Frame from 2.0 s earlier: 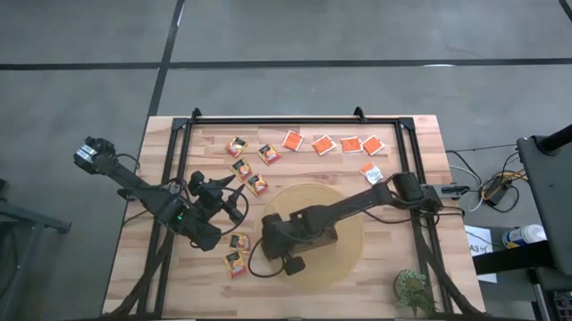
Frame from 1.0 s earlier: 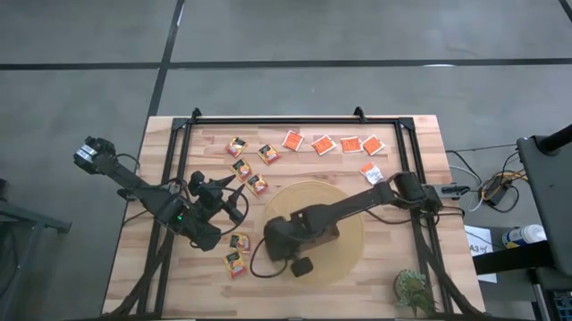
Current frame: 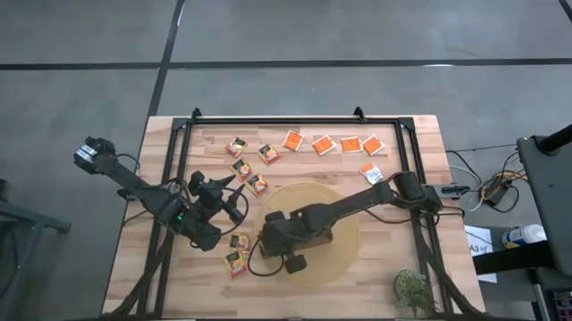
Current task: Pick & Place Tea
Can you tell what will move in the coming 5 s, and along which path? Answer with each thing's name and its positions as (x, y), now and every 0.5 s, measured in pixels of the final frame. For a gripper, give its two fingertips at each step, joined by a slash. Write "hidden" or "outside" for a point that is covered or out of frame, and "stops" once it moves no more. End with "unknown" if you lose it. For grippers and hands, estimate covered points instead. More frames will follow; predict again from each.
robot's right gripper: (273, 251)/(273, 251) (280, 249)/(280, 249) (286, 248)/(286, 248) (278, 247)/(278, 247) (275, 248)/(275, 248) (287, 251)/(287, 251) (293, 240)/(293, 240) (285, 242)/(285, 242) (285, 240)/(285, 240) (281, 245)/(281, 245) (291, 231)/(291, 231)

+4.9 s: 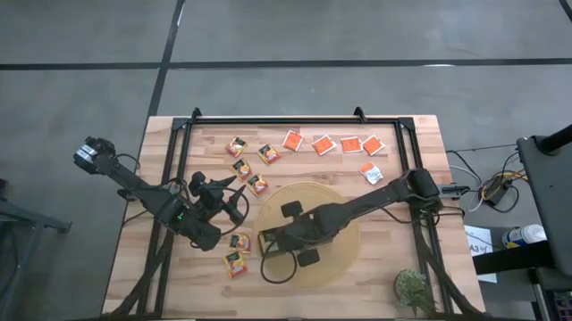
wooden tea organizer box: (295, 237) (295, 237) (296, 235) (297, 231) (298, 228) (299, 224) (299, 220) (299, 219) (299, 219) (299, 217) (293, 215)
green tea packet: (272, 241) (272, 240) (273, 238) (275, 236) (277, 235) (280, 232) (282, 230) (282, 230) (282, 229) (282, 226) (270, 213)
robot's left gripper: (236, 176)/(245, 184) (236, 177)/(244, 185) (239, 182)/(246, 191) (251, 202)/(253, 214) stops
robot's right gripper: (289, 235)/(289, 234) (304, 234)/(304, 234) (314, 229)/(314, 229) (312, 229)/(312, 229) (315, 212)/(315, 212) (318, 202)/(318, 202) (308, 212)/(308, 211) (308, 212)/(307, 208) (300, 210)/(298, 201) (299, 204)/(299, 199) (299, 204)/(299, 204)

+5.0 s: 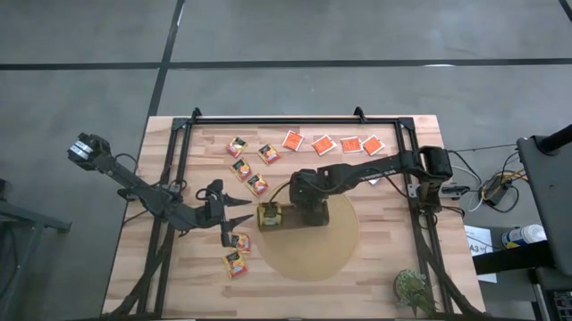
robot's left gripper: (250, 201)/(253, 213) (250, 201)/(253, 213) (249, 199)/(251, 211) (241, 190)/(244, 201) (241, 189)/(244, 199) (241, 188)/(245, 199) (241, 188)/(245, 199) (241, 189)/(245, 199) (242, 190)/(245, 200) (242, 189)/(245, 199) (254, 198)/(257, 210)
robot's right gripper: (299, 204)/(299, 204) (298, 205)/(297, 202) (299, 202)/(298, 197) (307, 198)/(307, 196) (329, 187)/(328, 186) (365, 177)/(365, 176) (378, 179)/(378, 177) (373, 179)/(373, 178) (369, 187)/(369, 186) (362, 182)/(363, 180) (363, 172)/(364, 171)

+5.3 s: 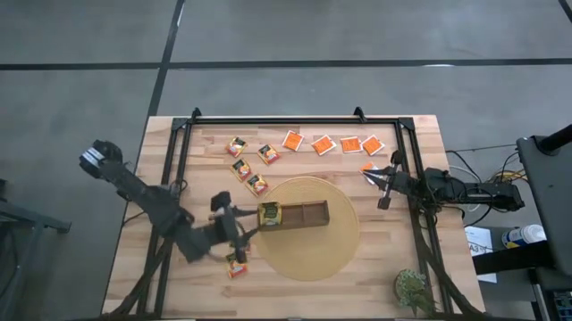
yellow and red tea packet: (235, 264) (235, 264) (235, 264) (235, 264) (236, 263) (245, 264) (257, 264) (272, 254) (292, 226) (295, 216) (295, 211)
robot's left gripper: (262, 210)/(266, 223) (264, 261)/(266, 274) (268, 280)/(270, 294) (252, 282)/(257, 292) (239, 272)/(244, 279) (237, 266)/(242, 272) (250, 278)/(250, 278) (275, 264)/(275, 264) (297, 229)/(297, 230) (301, 214)/(301, 214) (300, 215)/(300, 215)

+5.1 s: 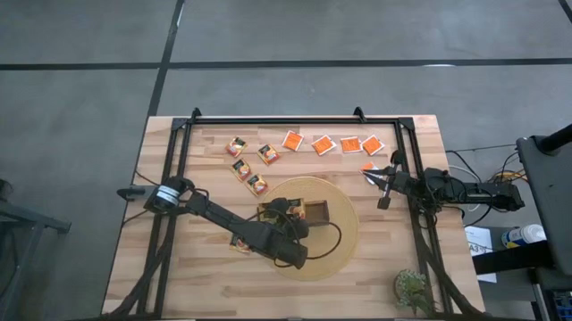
yellow and red tea packet: (240, 242) (240, 242) (240, 242) (240, 242) (240, 242) (240, 242) (240, 242) (240, 242) (240, 240) (242, 247) (277, 252)
robot's left gripper: (299, 214)/(299, 214) (295, 210)/(295, 212) (294, 209)/(296, 215) (300, 209)/(304, 218) (294, 224)/(297, 233) (272, 232)/(279, 240) (258, 238)/(265, 244) (248, 243)/(255, 247) (244, 242)/(250, 245) (249, 251)/(249, 251) (284, 271)/(284, 271)

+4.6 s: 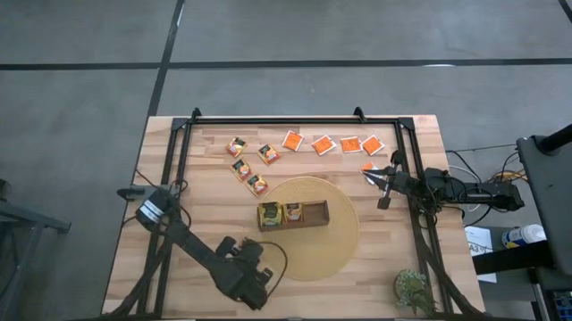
yellow and red tea packet: (243, 249) (285, 252) (298, 236) (295, 213) stops
robot's left gripper: (254, 254)/(254, 254) (293, 277)/(293, 277) (296, 235)/(296, 235) (296, 220)/(296, 220) (295, 217)/(295, 217) (294, 213)/(295, 216) (294, 210)/(297, 220) (293, 208)/(298, 217) (269, 199)/(277, 207) (247, 182)/(257, 189) (239, 175)/(247, 181)

